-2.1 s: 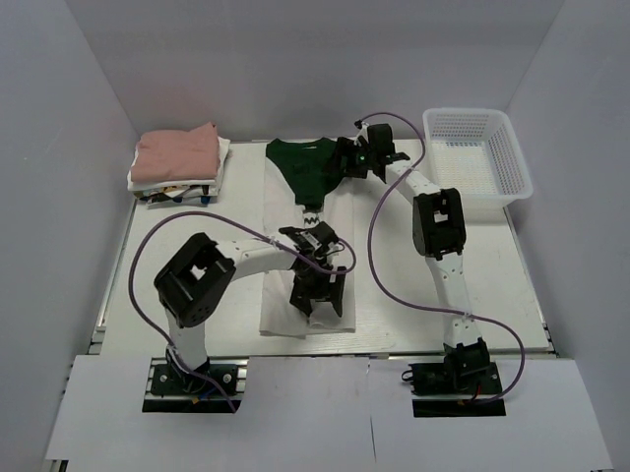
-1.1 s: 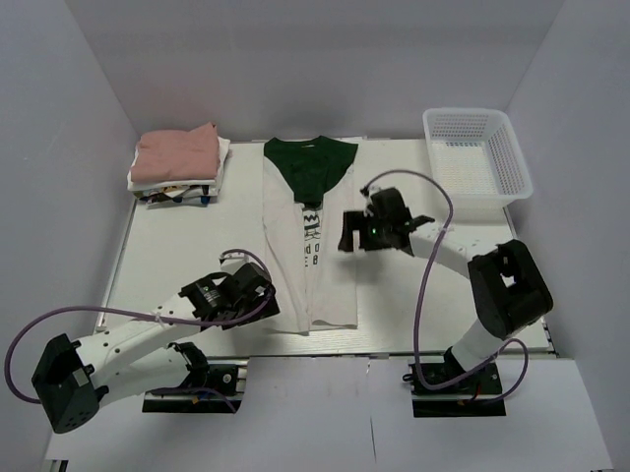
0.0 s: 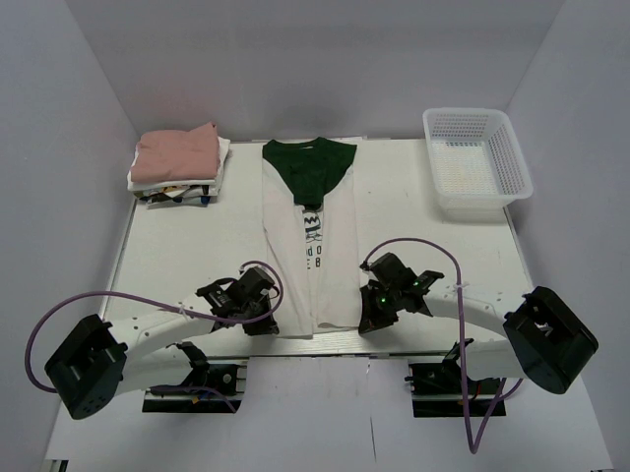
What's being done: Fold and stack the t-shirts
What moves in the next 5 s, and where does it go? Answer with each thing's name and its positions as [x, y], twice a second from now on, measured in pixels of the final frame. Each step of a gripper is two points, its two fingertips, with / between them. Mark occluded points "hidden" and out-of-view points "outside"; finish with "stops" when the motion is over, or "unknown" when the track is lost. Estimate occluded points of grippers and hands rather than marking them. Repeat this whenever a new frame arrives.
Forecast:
white and green t-shirt: [311, 236] [311, 223] [310, 205] [310, 199] [310, 199] [310, 199] [310, 199] [310, 199] [310, 199] [311, 212] [309, 225]
robot's left gripper: [277, 331]/[277, 331] [283, 297]/[284, 297] [279, 233]/[279, 232] [277, 203]/[278, 203] [259, 200]/[285, 188] [247, 231]/[275, 218] [245, 242]/[272, 229] [261, 254]/[284, 246] [275, 253]/[276, 252] [275, 266]/[277, 265] [273, 258]/[275, 257]
robot's right gripper: [359, 330]/[359, 330] [352, 294]/[352, 294] [345, 227]/[345, 227] [342, 198]/[342, 198] [327, 192]/[353, 191] [302, 206]/[324, 204] [312, 183]/[335, 185] [344, 229]/[369, 231] [342, 244]/[358, 245] [358, 261]/[358, 261] [365, 257]/[365, 257]

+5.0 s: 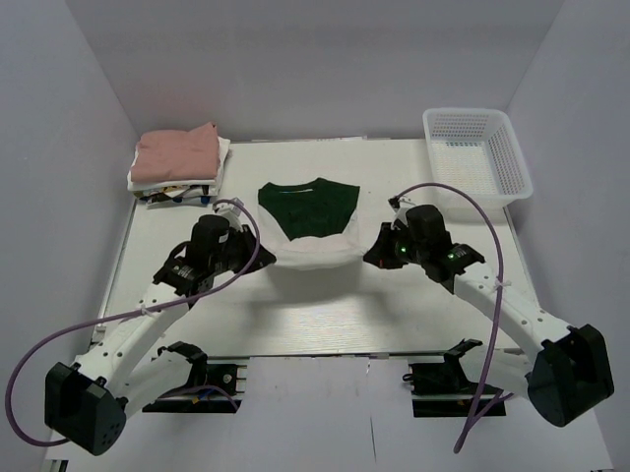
white and green t-shirt: [309, 225] [311, 219] [311, 210] [310, 204] [310, 204] [310, 204] [310, 204] [310, 204] [314, 203] [305, 200] [263, 185]
robot's left gripper: [273, 258]/[275, 257] [268, 213]/[270, 212] [264, 185]/[266, 184] [266, 177]/[269, 175] [249, 179]/[274, 167] [271, 197]/[294, 187] [261, 198]/[286, 188] [252, 208]/[279, 203] [274, 208]/[283, 206] [266, 198]/[266, 198] [234, 159]/[234, 160]
robot's right gripper: [365, 257]/[365, 257] [358, 208]/[358, 208] [354, 177]/[354, 177] [346, 167]/[348, 167] [336, 175]/[358, 176] [320, 186]/[338, 188] [326, 187]/[346, 189] [347, 221]/[369, 221] [355, 233]/[378, 233] [371, 242]/[397, 242] [395, 239]/[424, 240]

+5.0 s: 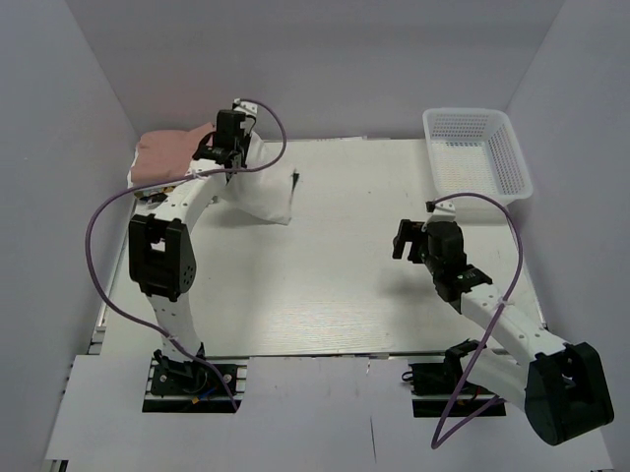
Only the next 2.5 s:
white and green t-shirt: [261, 184] [224, 147] [205, 144] [197, 147] [186, 147] [185, 150]
robot's left gripper: [231, 155]/[232, 156] [197, 115]/[198, 115] [166, 112]/[167, 113] [145, 134]/[146, 135] [130, 137]/[131, 137] [109, 136]/[141, 138]
robot's right gripper: [395, 239]/[425, 240] [400, 237]/[431, 238] [400, 238]/[430, 239] [389, 227]/[418, 227] [384, 227]/[413, 227] [381, 226]/[409, 225]

